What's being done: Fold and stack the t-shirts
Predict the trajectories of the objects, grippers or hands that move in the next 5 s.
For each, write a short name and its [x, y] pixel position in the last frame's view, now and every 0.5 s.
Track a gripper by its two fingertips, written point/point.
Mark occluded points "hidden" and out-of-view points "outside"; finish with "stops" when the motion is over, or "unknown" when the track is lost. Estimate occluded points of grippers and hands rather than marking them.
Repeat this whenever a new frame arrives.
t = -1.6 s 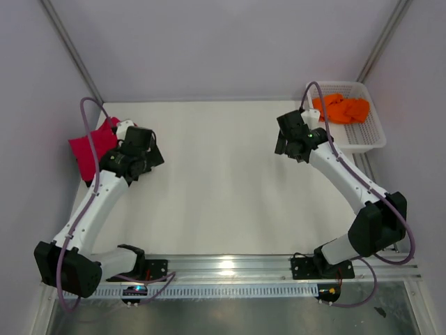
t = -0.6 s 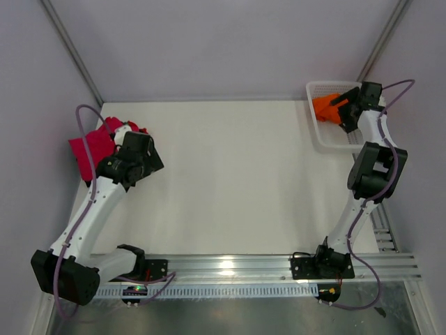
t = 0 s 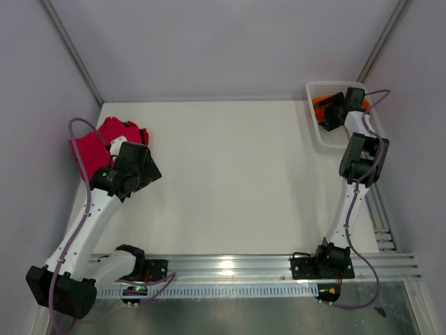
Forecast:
orange t-shirt: [341, 109] [335, 102] [329, 95] [317, 97] [276, 142] [242, 184] [263, 190] [290, 182] [288, 165] [235, 160] [217, 165]
robot's left gripper: [129, 187]/[153, 174] [126, 191]/[149, 176] [134, 199]/[157, 184] [144, 198]/[165, 184] [149, 192]/[171, 181] [153, 180]/[175, 169] [149, 179]/[171, 168] [150, 181]/[172, 170] [153, 180]/[174, 169] stops
robot's right gripper: [313, 107]/[318, 122] [314, 120]/[314, 120] [324, 86]/[324, 86] [326, 48]/[326, 48] [297, 71]/[297, 71] [251, 147]/[251, 147] [275, 170]/[275, 170] [307, 137]/[307, 137] [300, 133]/[300, 133] [232, 133]/[232, 133] [235, 122]/[235, 122]

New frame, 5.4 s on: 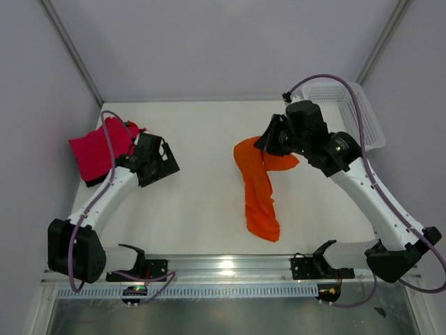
orange t-shirt: [261, 181] [270, 188] [272, 193] [272, 198] [272, 198] [272, 198] [272, 199] [267, 182] [257, 166] [217, 173] [217, 177]
robot's left gripper: [153, 180]/[175, 170] [154, 178]/[176, 167] [158, 179]/[180, 170] [202, 196]/[223, 193] [236, 206]/[257, 207] [239, 208]/[260, 207] [251, 210]/[252, 210] [255, 175]/[255, 175] [236, 135]/[236, 135] [201, 120]/[201, 120] [220, 152]/[220, 152]
robot's right gripper: [255, 144]/[255, 144] [279, 157]/[279, 157] [281, 158]/[295, 169] [279, 161]/[299, 173] [277, 164]/[297, 174] [277, 164]/[297, 175] [277, 167]/[297, 178] [278, 174]/[298, 185] [270, 176]/[289, 185] [265, 174]/[285, 183] [266, 180]/[286, 188]

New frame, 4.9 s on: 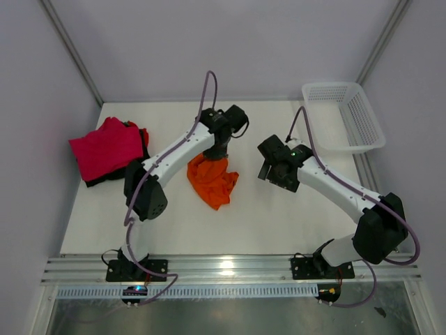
orange t-shirt: [212, 179] [233, 170] [262, 168] [255, 165] [250, 165] [244, 166] [240, 166] stops
robot's left gripper: [211, 159]/[211, 159] [268, 137]/[268, 137] [295, 135]/[295, 135] [250, 119]/[250, 119] [243, 128]/[243, 128] [240, 130]/[240, 130] [232, 128]/[232, 128] [226, 132]/[226, 132] stops
robot's right gripper: [266, 179]/[286, 187] [263, 183]/[282, 191] [273, 162]/[289, 173] [253, 183]/[271, 188] [238, 194]/[254, 197] [214, 199]/[230, 202] [220, 198]/[237, 201] [220, 205]/[237, 209] [216, 197]/[232, 201] [222, 193]/[231, 195] [224, 195]/[233, 197]

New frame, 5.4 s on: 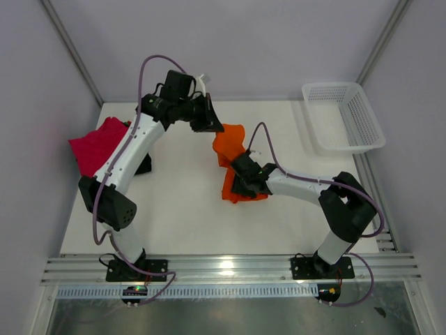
orange t-shirt: [237, 165] [235, 166] [244, 153] [274, 121] [278, 130] [254, 161] [240, 175] [235, 177] stops
robot's left gripper: [224, 130]/[224, 130] [221, 137]/[221, 137] [211, 135]/[211, 135] [206, 129]/[206, 129] [208, 129]/[208, 129] [208, 129]/[208, 129] [208, 124]/[214, 121] [204, 126]/[220, 116] [203, 127]/[220, 117] [203, 130]/[220, 120] [203, 133]/[220, 124]
robot's right gripper: [234, 191]/[242, 193] [237, 192]/[237, 192] [241, 157]/[241, 157] [334, 82]/[334, 82] [320, 102]/[320, 102] [281, 173]/[281, 173] [264, 196]/[264, 196] [255, 201]/[263, 199] [256, 204]/[265, 207] [253, 205]/[261, 210] [260, 204]/[267, 210]

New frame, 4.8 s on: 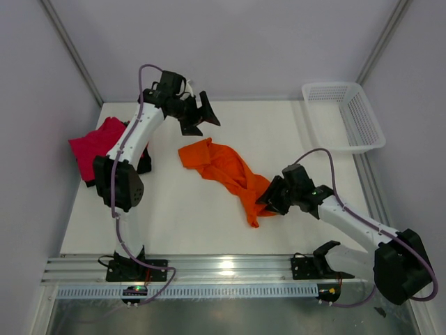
robot's right gripper: [257, 202]/[265, 208] [264, 203]/[270, 211] [264, 191]/[269, 199] [260, 191]/[265, 199] [267, 204]/[271, 213] [264, 207]/[268, 216] [259, 201]/[263, 210] [258, 204]/[262, 214] [260, 204]/[264, 213] [259, 204]/[263, 213] [255, 199]/[255, 201]

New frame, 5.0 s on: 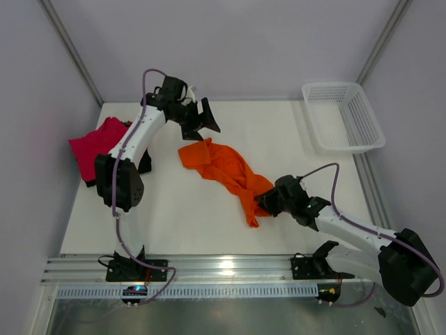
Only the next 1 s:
orange t-shirt: [233, 178] [236, 177] [286, 158]
robot's right gripper: [255, 198]/[256, 202] [267, 185]/[267, 185] [327, 106]/[327, 106]

